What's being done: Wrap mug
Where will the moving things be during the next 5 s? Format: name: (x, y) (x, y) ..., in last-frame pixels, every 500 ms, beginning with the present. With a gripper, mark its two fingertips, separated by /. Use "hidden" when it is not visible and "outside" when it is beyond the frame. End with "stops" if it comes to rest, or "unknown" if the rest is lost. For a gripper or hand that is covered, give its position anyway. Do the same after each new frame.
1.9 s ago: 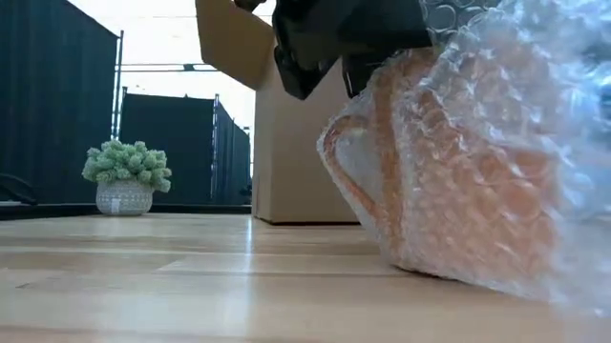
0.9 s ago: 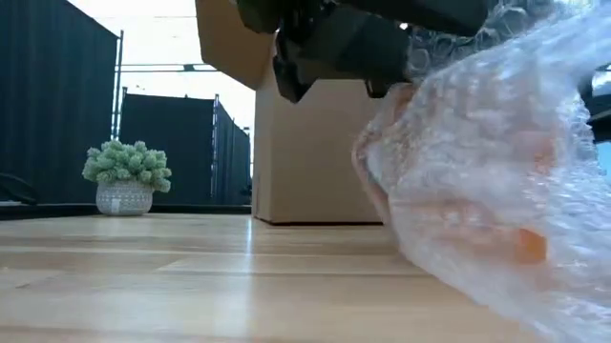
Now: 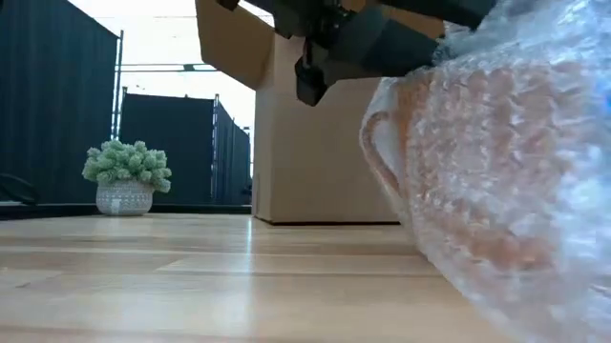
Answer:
orange mug: (474, 166) (477, 162) (479, 162) (479, 162) (479, 162) (479, 162) (479, 162) (479, 162) (517, 115) (565, 57) hidden
bubble wrap sheet: (506, 167) (499, 164) (496, 162) (498, 164) (506, 165) (502, 166) (500, 166) (508, 167) (514, 123) (518, 69) hidden
left gripper: (487, 74)/(535, 43) (463, 95)/(496, 76) (464, 97)/(493, 81) (464, 99)/(493, 82) (469, 96)/(502, 76) (467, 95)/(501, 76) (466, 95)/(500, 76) (470, 94)/(505, 73) outside outside outside

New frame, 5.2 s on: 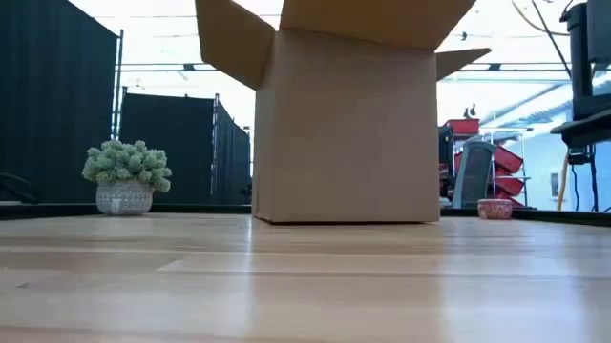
right gripper: outside outside outside (401, 33)/(406, 38) (387, 67)/(391, 71) (384, 55)/(400, 61) (382, 48)/(406, 55) outside (391, 38)/(406, 43) outside outside

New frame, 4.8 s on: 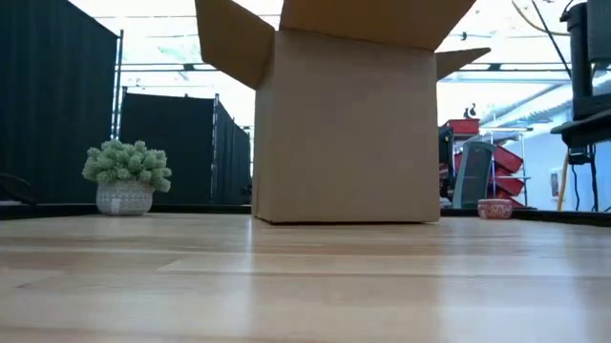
left gripper: outside outside outside outside outside outside outside (155, 70)/(154, 74) (153, 74)/(153, 79) (158, 81)/(158, 86) (158, 81)/(158, 86)
right gripper: outside outside outside (464, 17)/(466, 22) (460, 42)/(462, 48) (465, 88)/(465, 93) (468, 95)/(468, 100) stops

